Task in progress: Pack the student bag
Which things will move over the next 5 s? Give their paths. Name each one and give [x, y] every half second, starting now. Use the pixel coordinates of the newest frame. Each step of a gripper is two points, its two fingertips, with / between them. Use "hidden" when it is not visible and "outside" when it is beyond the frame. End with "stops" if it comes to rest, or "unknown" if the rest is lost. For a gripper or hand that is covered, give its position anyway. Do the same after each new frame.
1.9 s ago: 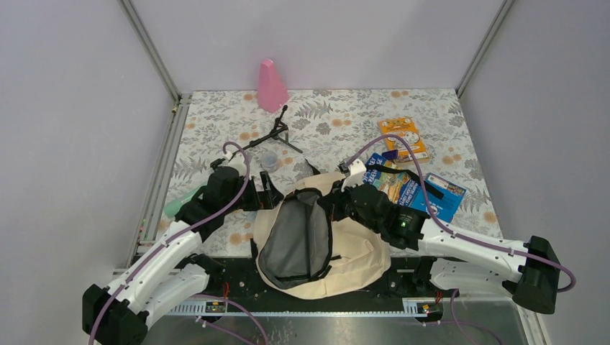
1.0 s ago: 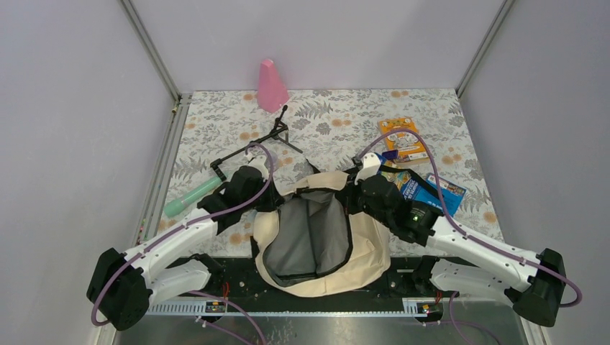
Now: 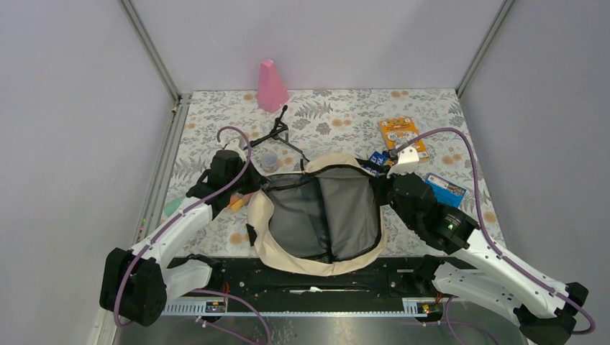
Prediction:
beige backpack with grey lining: [316, 214] [318, 215] [319, 216] [320, 217] [320, 217] [320, 217] [318, 212] [305, 206] [303, 207] stops
robot's left gripper: [264, 180]/[264, 180] [247, 189]/[269, 181] [251, 204]/[272, 197] [254, 204]/[277, 199] [252, 204]/[276, 200] [263, 206]/[277, 205] [273, 183]/[273, 183] [263, 172]/[263, 172] [262, 175]/[262, 175] stops
robot's right gripper: [373, 178]/[373, 178] [361, 178]/[361, 178] [360, 189]/[362, 189] [362, 188]/[389, 188] [362, 185]/[390, 184] [382, 175]/[410, 181] [407, 188]/[430, 204] [416, 190]/[435, 207] [400, 191]/[412, 204] [399, 188]/[408, 200] [397, 186]/[397, 186]

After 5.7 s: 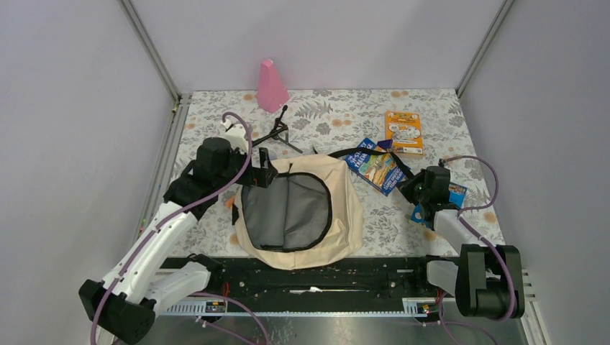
orange book: [404, 132] [404, 132] [404, 132] [404, 132] [402, 132] [399, 131] [398, 131] [394, 130] [390, 129] [387, 130] [383, 132]
small purple eraser: [385, 144] [385, 144] [385, 144] [385, 144] [382, 141] [376, 137] [374, 135] [367, 131] [359, 126] [355, 124] [352, 121]
robot's left gripper: [251, 166]/[277, 171] [305, 171]/[328, 178] [310, 173]/[332, 179] [314, 168]/[337, 175] [319, 163]/[341, 170] [337, 134]/[359, 138] [358, 129]/[377, 124] [366, 133]/[382, 125] [366, 139]/[380, 134] [360, 145]/[376, 139] [354, 131]/[369, 123]
robot's right gripper: [398, 184]/[398, 184] [394, 165]/[403, 171] [398, 153]/[410, 161] [416, 133]/[435, 146] [409, 142]/[422, 153] [392, 155]/[406, 165] [399, 145]/[413, 161] [385, 139]/[398, 153] [378, 147]/[386, 155] [371, 154]/[382, 162] [370, 130]/[386, 142]

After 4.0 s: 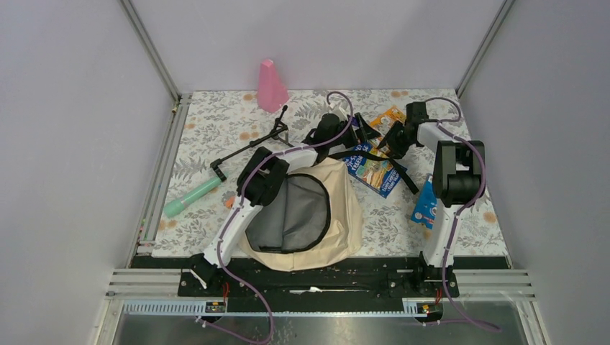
orange book: [390, 129] [386, 130] [383, 132] [382, 133] [388, 130] [392, 130] [397, 130] [401, 130] [402, 133] [403, 137] [403, 144]
robot's left gripper: [366, 140]/[380, 135] [360, 145]/[376, 138] [354, 130]/[369, 121] [357, 131]/[371, 121] [364, 131]/[372, 125] [368, 133]/[376, 126] [373, 138]/[378, 133] [381, 137]/[381, 137] [384, 141]/[384, 141] [362, 140]/[370, 135] [343, 127]/[357, 126]
robot's right gripper: [377, 148]/[385, 156] [371, 153]/[383, 163] [370, 127]/[386, 139] [370, 136]/[386, 149] [377, 138]/[392, 152] [379, 143]/[395, 158] [382, 144]/[398, 159] [389, 148]/[404, 163] [388, 146]/[406, 158] [384, 134]/[410, 134] [386, 147]/[410, 144]

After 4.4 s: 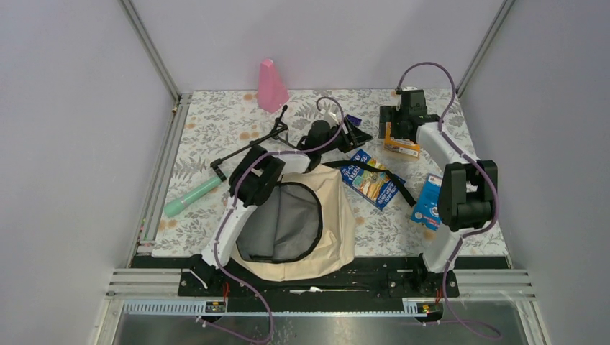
orange book: [403, 136] [403, 143] [403, 150] [403, 156] [404, 163] [404, 170] [404, 176] [404, 183] [404, 190] [404, 196] [404, 197]
robot's left gripper: [364, 142]/[371, 137] [345, 128]/[358, 126] [321, 143]/[336, 142] [290, 158]/[308, 159] [278, 170]/[297, 171] [285, 177]/[303, 178] [294, 181]/[311, 183] [306, 182]/[322, 184] [342, 198]/[357, 205] [357, 197]/[371, 204] [361, 197]/[377, 202]
robot's right gripper: [384, 134]/[409, 134] [386, 147]/[411, 145] [380, 149]/[403, 144] [395, 151]/[396, 150] [396, 158]/[396, 158] [404, 150]/[404, 150] [409, 152]/[409, 152] [397, 174]/[397, 174] [385, 189]/[397, 191] [410, 199]/[431, 217] [413, 206]/[432, 227]

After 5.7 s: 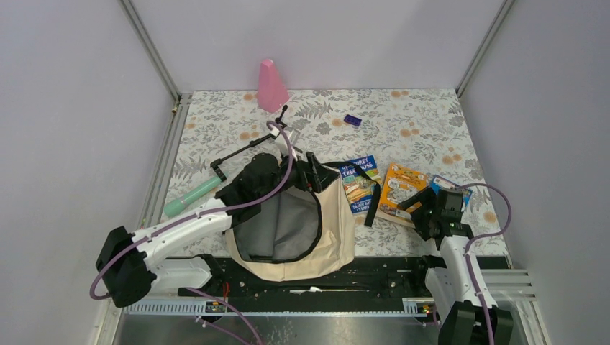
orange book: [402, 195] [396, 183] [396, 163] [363, 155] [324, 196] [316, 234] [314, 240] [290, 217] [268, 196] [264, 193] [268, 198]
robot's left gripper: [320, 169]/[339, 174] [309, 174]/[328, 179] [301, 179]/[321, 184] [295, 178]/[312, 192] [299, 177]/[311, 208] [311, 192]/[316, 224] [322, 225]/[322, 236] [308, 225]/[309, 229] [268, 186]/[272, 188] [261, 182]/[265, 183] [263, 189]/[267, 189]
robot's right gripper: [399, 204]/[412, 224] [404, 199]/[406, 203] [407, 175]/[410, 178] [385, 165]/[389, 165] [348, 193]/[351, 190] [343, 222]/[344, 218] [340, 224]/[340, 219] [331, 205]/[344, 190] [317, 201]/[337, 202] [310, 211]/[325, 211] [317, 195]/[317, 195]

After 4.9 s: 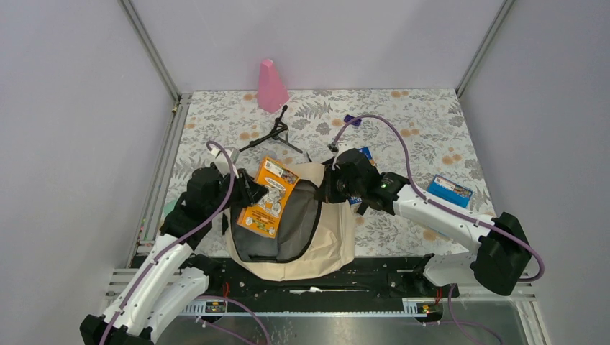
beige backpack with grey lining: [291, 222] [291, 222] [292, 221] [292, 221] [294, 221] [304, 221] stops
orange book: [268, 197] [265, 204] [263, 210] [269, 210] [270, 213] [281, 212] stops
dark blue illustrated book: [355, 176] [355, 176] [355, 176] [355, 176] [357, 176] [368, 173] [369, 173] stops
light blue flat pack: [442, 205] [442, 205] [442, 205] [442, 205] [442, 205] [442, 205] [442, 205] [442, 204] [439, 201] [436, 198] [432, 195]
robot's left gripper: [263, 188]/[267, 188] [254, 199]/[258, 198] [258, 202]/[262, 201] [271, 202]/[273, 201] [263, 207]/[267, 205] [280, 205]/[285, 203] [265, 206]/[287, 203] [254, 187]/[279, 188] [235, 156]/[263, 160] [233, 163]/[260, 167] [238, 164]/[264, 169]
robot's right gripper: [316, 196]/[316, 196] [320, 195]/[320, 195] [317, 189]/[317, 189] [315, 184]/[315, 184] [314, 184]/[314, 184] [314, 184]/[314, 184] [315, 183]/[315, 183] [311, 181]/[332, 178] [374, 167]/[401, 171] [426, 190]/[449, 208] [436, 207]/[453, 229]

